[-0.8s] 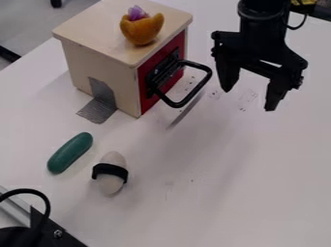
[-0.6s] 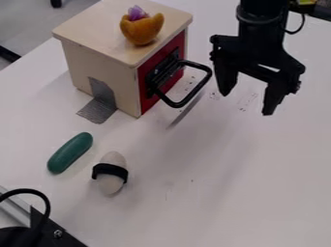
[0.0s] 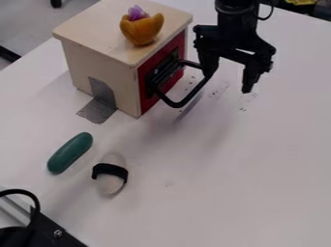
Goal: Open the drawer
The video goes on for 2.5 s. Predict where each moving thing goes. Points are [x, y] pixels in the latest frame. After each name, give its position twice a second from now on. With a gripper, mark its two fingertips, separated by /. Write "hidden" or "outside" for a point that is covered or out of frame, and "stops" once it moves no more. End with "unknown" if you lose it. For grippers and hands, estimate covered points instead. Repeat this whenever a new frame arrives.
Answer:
red-fronted wooden drawer: [163, 72] [163, 72] [163, 72] [165, 73] [178, 79] [191, 84]
black gripper: [208, 77]/[246, 92] [195, 84]/[227, 98] [192, 92]/[215, 103] [196, 97]/[206, 102] [225, 104]/[234, 107] [253, 112]/[262, 115]

